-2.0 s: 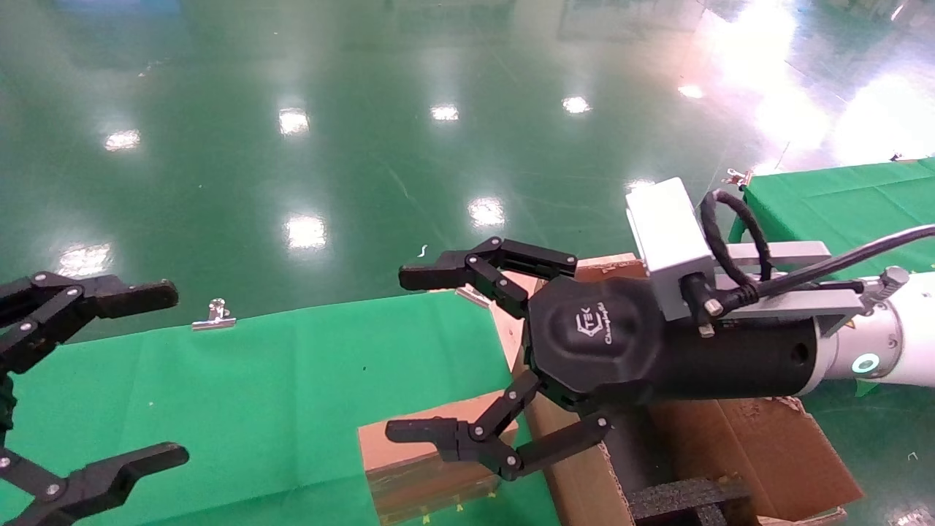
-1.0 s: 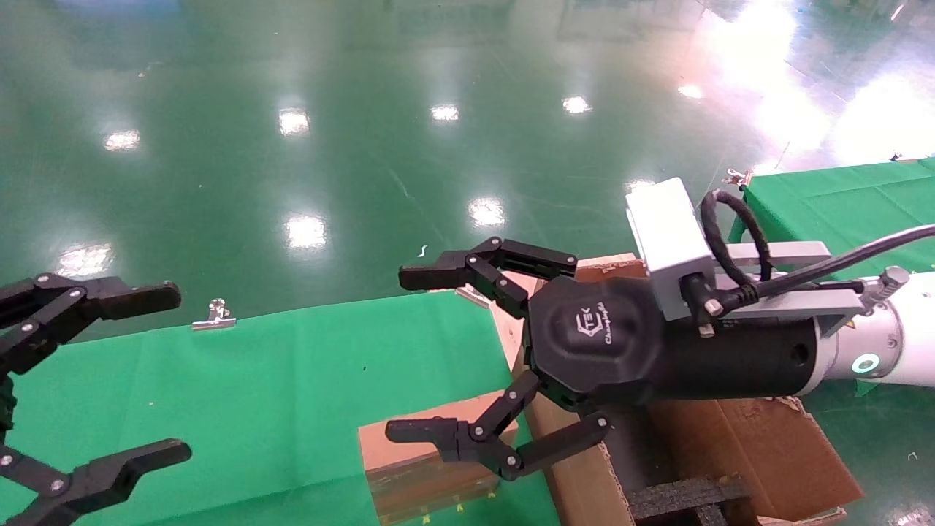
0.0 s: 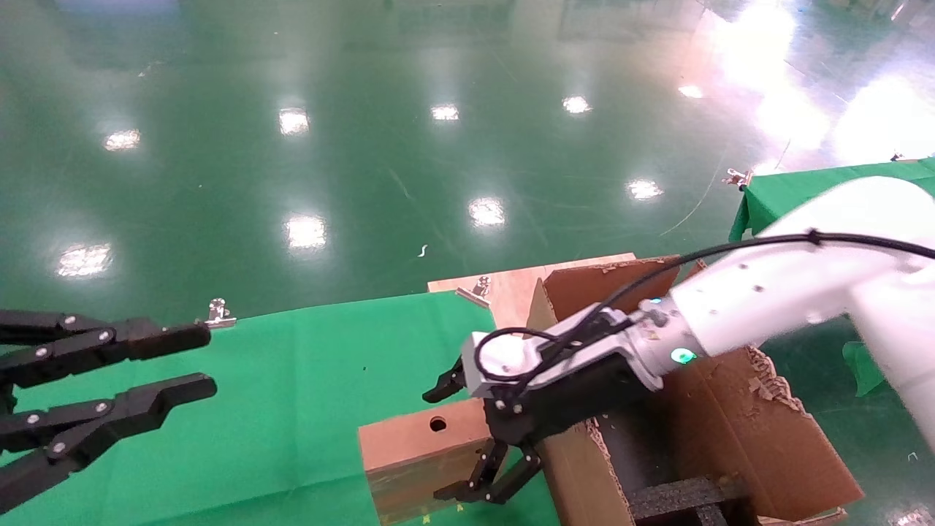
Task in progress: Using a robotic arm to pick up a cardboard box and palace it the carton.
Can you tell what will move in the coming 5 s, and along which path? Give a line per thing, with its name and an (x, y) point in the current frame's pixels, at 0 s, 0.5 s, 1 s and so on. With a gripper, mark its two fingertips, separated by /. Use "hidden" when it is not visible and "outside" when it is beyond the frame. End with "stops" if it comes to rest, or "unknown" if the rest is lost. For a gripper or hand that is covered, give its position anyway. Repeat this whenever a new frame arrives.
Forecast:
small cardboard box with hole: (437, 456) (437, 456) (437, 456) (437, 455) (436, 453) (436, 423) (437, 289) (510, 265) (673, 273) (698, 328) (711, 356)
robot's left gripper: (136, 397)/(130, 342) (139, 374)/(137, 361) (139, 371)/(138, 363) (138, 387)/(134, 349) (127, 420)/(118, 325) (110, 447)/(100, 311) stops
robot's right gripper: (437, 473)/(428, 397) (451, 461)/(430, 396) (458, 459)/(433, 398) (453, 457)/(431, 404) (444, 449)/(432, 418) (435, 400)/(429, 384) (450, 274)/(445, 258) (529, 236)/(526, 219) (681, 261)/(680, 245) (720, 317)/(720, 302) (718, 330)/(719, 316)

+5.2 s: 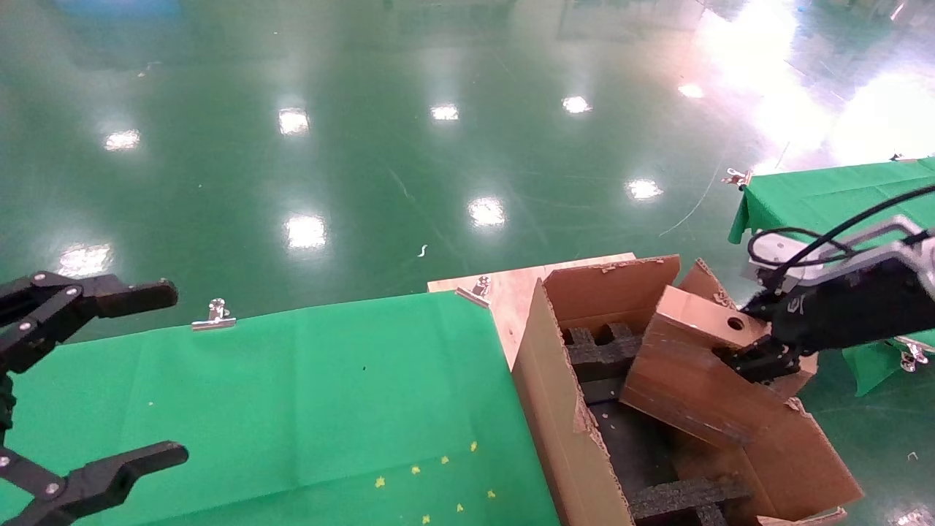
small cardboard box with hole: (716, 365) (736, 376) (779, 372) (766, 375) (743, 384) (721, 394) (706, 403) (700, 409) (693, 416) (684, 424) (678, 430)
large open carton with foam inserts: (669, 406) (669, 406) (692, 403) (680, 404) (674, 405) stops
robot's right gripper: (721, 344)/(724, 332) (736, 355)/(745, 348) (785, 352)/(798, 348) (763, 351)/(774, 348) (749, 359)/(759, 356) (723, 373)/(732, 371) (697, 394)/(705, 391) (684, 414)/(692, 411) (680, 414)/(689, 411) (677, 400)/(698, 392) (650, 329)/(688, 314)

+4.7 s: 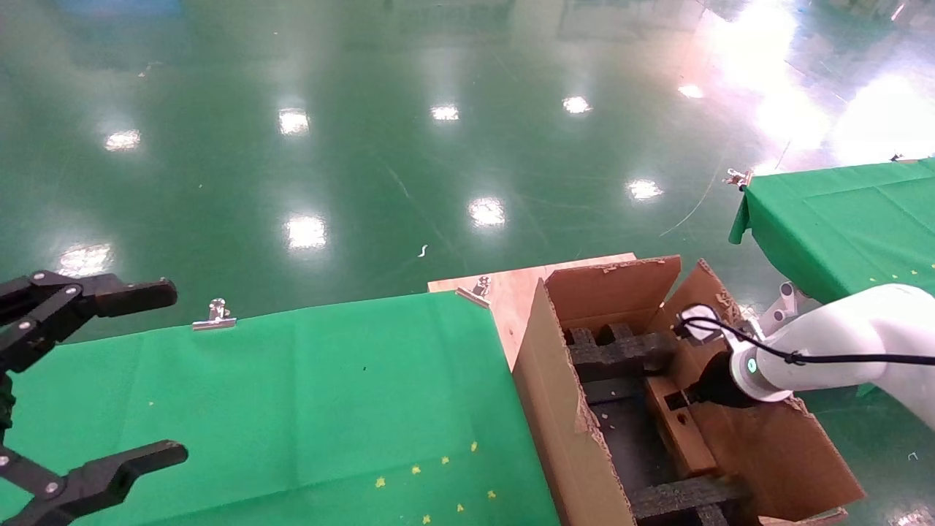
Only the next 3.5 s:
robot's right gripper: (674, 386)/(701, 375) (615, 278)/(656, 259) (548, 218)/(593, 194) (518, 241)/(559, 212) (465, 286)/(499, 244) (420, 330)/(446, 268) (401, 377)/(414, 280) (413, 410)/(416, 284)

